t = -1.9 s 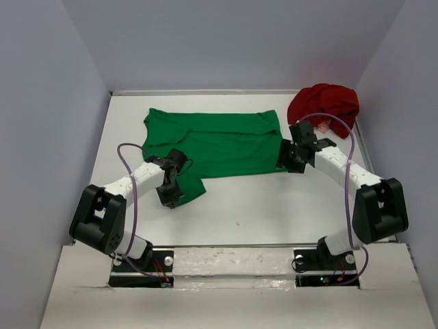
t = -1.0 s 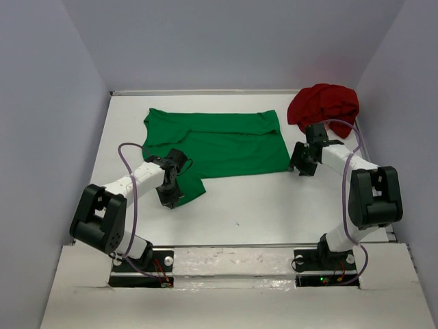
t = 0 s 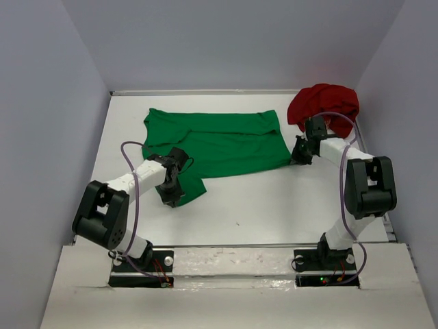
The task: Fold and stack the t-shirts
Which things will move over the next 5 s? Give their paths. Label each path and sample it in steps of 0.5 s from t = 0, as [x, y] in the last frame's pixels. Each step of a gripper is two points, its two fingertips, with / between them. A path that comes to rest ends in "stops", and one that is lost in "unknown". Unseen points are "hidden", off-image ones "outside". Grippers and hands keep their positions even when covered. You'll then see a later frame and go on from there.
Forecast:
green t-shirt: [207, 148] [206, 147] [205, 147] [205, 146] [210, 147] [212, 147] [214, 146] [215, 143] [214, 141] stops
robot's left gripper: [174, 206]/[174, 206] [175, 205]/[175, 205] [175, 204]/[175, 204] [175, 197]/[175, 197] [170, 196]/[170, 196] [162, 189]/[162, 189] [156, 185]/[156, 185] [153, 164]/[153, 164] [152, 154]/[152, 154] [153, 140]/[153, 140] [157, 133]/[157, 133]
robot's right gripper: [290, 163]/[290, 163] [288, 143]/[288, 143] [283, 146]/[283, 146] [285, 146]/[285, 146] [294, 153]/[294, 153] [296, 156]/[296, 156] [297, 158]/[297, 158] [297, 153]/[297, 153] [297, 150]/[297, 150] [295, 143]/[295, 143] [292, 135]/[292, 135]

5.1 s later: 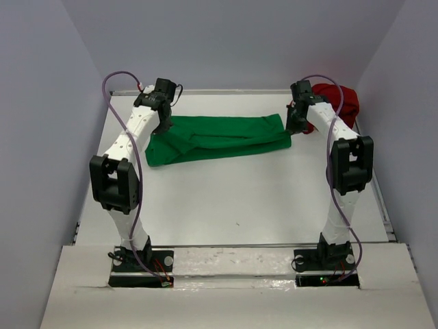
robot's left gripper: [158, 133]/[158, 133] [162, 127]/[162, 127] [164, 121]/[164, 121] [158, 122]/[158, 122] [160, 122]/[160, 122] [160, 121]/[160, 120] [150, 122]/[164, 116] [148, 124]/[163, 118] [152, 117]/[170, 110] [165, 130]/[184, 125] [162, 128]/[181, 124]
robot's right gripper: [291, 134]/[291, 134] [287, 130]/[287, 130] [286, 128]/[286, 128] [285, 128]/[285, 128] [284, 123]/[284, 123] [280, 121]/[281, 121] [276, 119]/[276, 119] [274, 104]/[275, 104] [268, 115]/[278, 114] [281, 129]/[281, 129] [278, 130]/[288, 130]

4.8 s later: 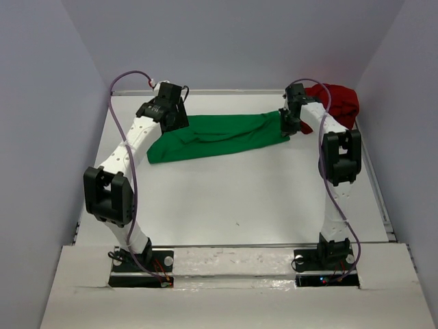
green t-shirt: [214, 135] [214, 135] [214, 135] [214, 135] [213, 135] [213, 142] [213, 149] stops
robot's left gripper: [162, 129]/[181, 124] [163, 130]/[182, 126] [164, 131]/[181, 127] [181, 143]/[181, 143] [183, 140]/[183, 140] [182, 158]/[182, 158] [177, 170]/[177, 170] [175, 161]/[175, 161] [177, 152]/[178, 152] [178, 156]/[185, 154] [179, 158]/[185, 156]
robot's right gripper: [282, 136]/[284, 136] [282, 116]/[282, 116] [281, 131]/[281, 131] [279, 131]/[279, 131] [278, 133]/[278, 133] [277, 141]/[277, 141] [281, 154]/[281, 154] [279, 157]/[279, 157] [278, 158]/[278, 158] [280, 153]/[280, 153] [281, 149]/[281, 149]

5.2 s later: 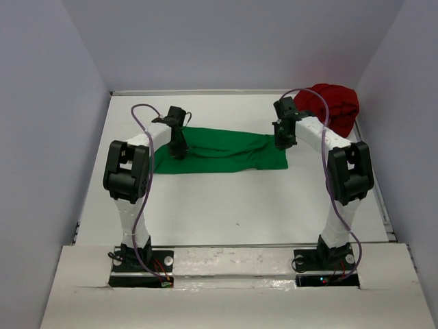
robot's left gripper: [182, 158]/[183, 158] [182, 156]/[182, 156] [181, 152]/[182, 151] [183, 139]/[183, 139] [191, 137]/[191, 137] [186, 138]/[194, 137] [181, 137]/[199, 136] stops
robot's right gripper: [281, 149]/[281, 149] [280, 149]/[280, 149] [279, 149]/[279, 149] [279, 149]/[279, 149] [279, 151]/[279, 151] [276, 146]/[279, 146] [277, 137]/[286, 137] [282, 138]/[289, 138] [281, 138]/[287, 138] [280, 138]/[285, 138] [281, 141]/[283, 141]

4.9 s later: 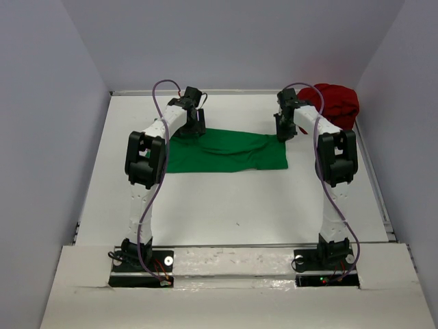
robot's right gripper: [280, 141]/[283, 141] [281, 143]/[281, 143] [282, 141]/[282, 141] [281, 148]/[281, 148] [283, 149]/[283, 149] [273, 165]/[273, 165] [279, 185]/[279, 185] [276, 186]/[279, 186] [263, 197]/[269, 197] [256, 199]/[266, 200] [265, 200]/[273, 200]

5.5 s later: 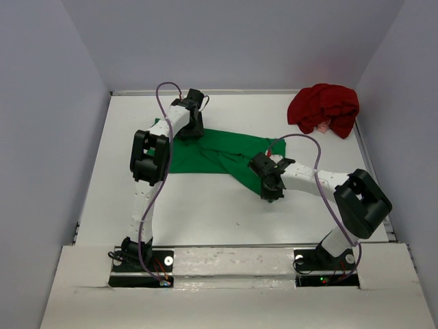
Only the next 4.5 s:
robot's left gripper: [184, 140]/[197, 139] [184, 140]/[197, 139] [184, 140]/[197, 139] [184, 140]/[197, 139] [184, 140]/[197, 139] [183, 140]/[198, 139] [171, 121]/[192, 119] [186, 148]/[186, 148] [185, 140]/[185, 140] [187, 145]/[187, 145]
robot's right gripper: [269, 199]/[269, 199] [274, 173]/[274, 173] [284, 159]/[284, 159] [287, 155]/[287, 155] [289, 151]/[289, 151] [286, 142]/[299, 142] [285, 131]/[302, 130] [281, 126]/[281, 126] [273, 126]/[273, 126] [272, 128]/[272, 128]

